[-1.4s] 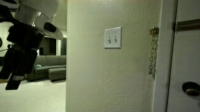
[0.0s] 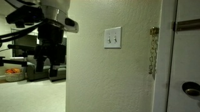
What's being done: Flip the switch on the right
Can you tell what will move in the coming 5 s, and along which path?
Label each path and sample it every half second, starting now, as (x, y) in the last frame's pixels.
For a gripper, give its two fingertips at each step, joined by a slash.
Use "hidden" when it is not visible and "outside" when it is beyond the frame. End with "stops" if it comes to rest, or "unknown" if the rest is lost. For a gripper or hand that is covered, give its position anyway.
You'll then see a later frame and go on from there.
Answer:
gripper: (52, 77)/(39, 73) (81, 67)/(67, 65) (86, 65)/(72, 64) (89, 65)/(75, 64) (103, 59)/(90, 59) (111, 53)/(102, 53) (116, 46)/(107, 46) (119, 42)/(110, 42) (119, 39)/(110, 40) (116, 40)/(113, 40) (115, 40)/(114, 40)

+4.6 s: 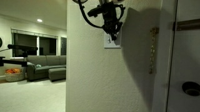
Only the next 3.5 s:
gripper: (115, 40)/(114, 40) (115, 40)/(114, 40) (115, 39)/(114, 39) (115, 38)/(114, 39) (113, 35)/(112, 35) (108, 22)/(106, 23) (109, 30)/(98, 31) (109, 50)/(93, 48)

